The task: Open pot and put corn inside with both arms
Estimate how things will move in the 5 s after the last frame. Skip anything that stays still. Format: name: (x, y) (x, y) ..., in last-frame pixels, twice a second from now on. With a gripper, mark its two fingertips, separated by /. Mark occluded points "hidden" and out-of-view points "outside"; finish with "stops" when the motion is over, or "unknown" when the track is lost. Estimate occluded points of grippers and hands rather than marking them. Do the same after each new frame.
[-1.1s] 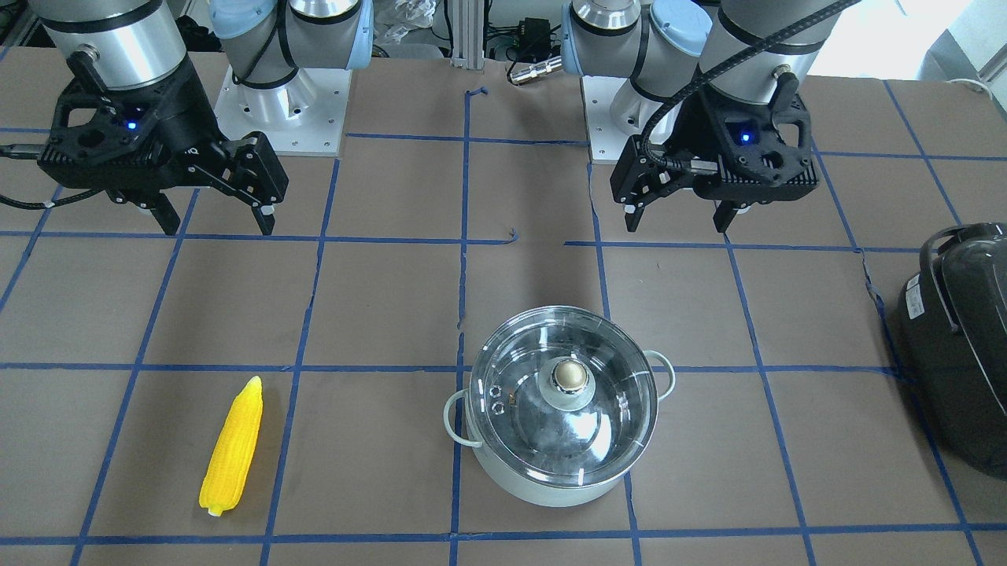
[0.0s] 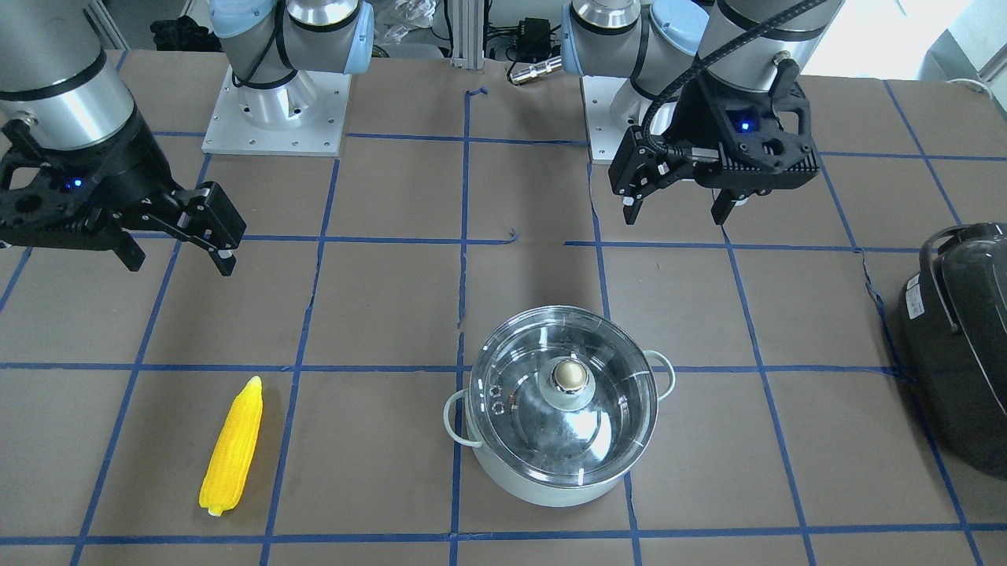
yellow corn cob: (231, 447) (231, 447) (231, 447) (231, 447) (231, 447) (231, 447) (233, 447) (235, 448) (237, 447) (240, 443) (305, 433)
glass pot lid: (563, 395) (563, 395) (563, 395) (563, 395) (563, 395) (563, 395) (563, 395) (563, 395) (585, 398) (662, 409) (712, 409)
robot's left gripper: (711, 221)/(630, 221) (709, 223)/(629, 224) (709, 226)/(629, 228) (706, 238)/(627, 240) (674, 315)/(599, 316) (635, 373)/(564, 376) (612, 379)/(543, 384) (602, 388)/(535, 393) (588, 390)/(551, 393) (661, 402)/(623, 408) (795, 391)/(759, 398)
robot's right gripper: (229, 272)/(145, 268) (223, 309)/(139, 306) (228, 348)/(145, 347) (250, 419)/(176, 419) (263, 446)/(197, 445) (261, 451)/(198, 449) (264, 459)/(202, 456) (269, 459)/(212, 457) (255, 458)/(220, 457) (245, 456)/(222, 457) (303, 445)/(279, 446)

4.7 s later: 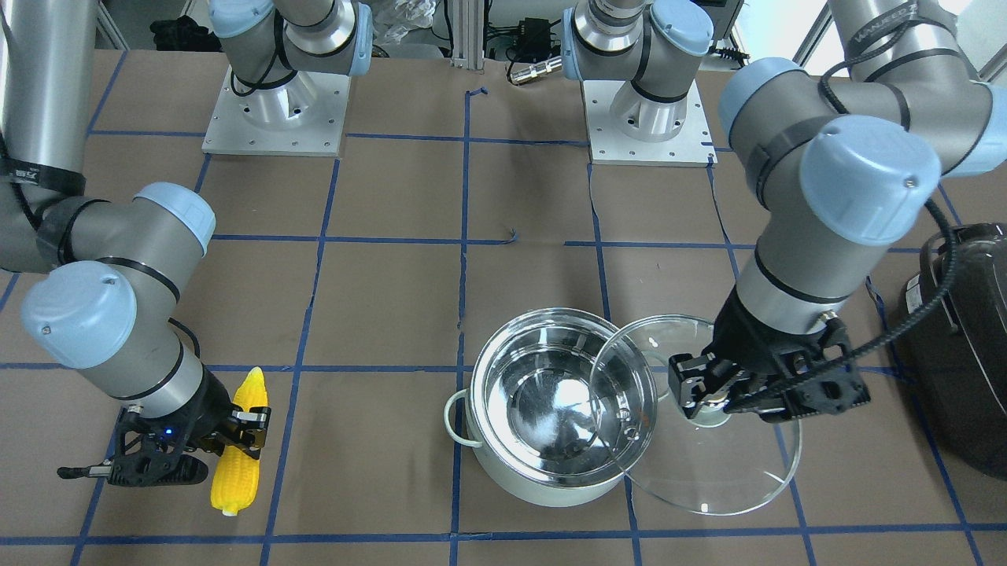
yellow corn cob: (241, 442) (353, 427) (465, 412) (562, 400) (562, 406) stops
glass pot lid: (695, 414) (724, 406) (753, 399) (776, 392) (769, 387) stops
robot's left gripper: (725, 404)/(688, 411) (821, 382)/(785, 387) (820, 387)/(786, 388) (795, 392)/(764, 391) (789, 386)/(759, 384) (793, 383)/(755, 380) (818, 373)/(759, 368) (852, 325)/(786, 317) (882, 249)/(810, 243) (863, 213)/(791, 217) (790, 216)/(717, 226)
robot's right gripper: (260, 453)/(236, 454) (352, 435)/(327, 436) (481, 410)/(453, 411) (579, 396)/(553, 398) (582, 404)/(557, 407) (595, 405)/(536, 412) (549, 396)/(470, 405) (397, 308)/(310, 315) (329, 204)/(241, 212) (284, 206)/(193, 217) (277, 206)/(185, 218)

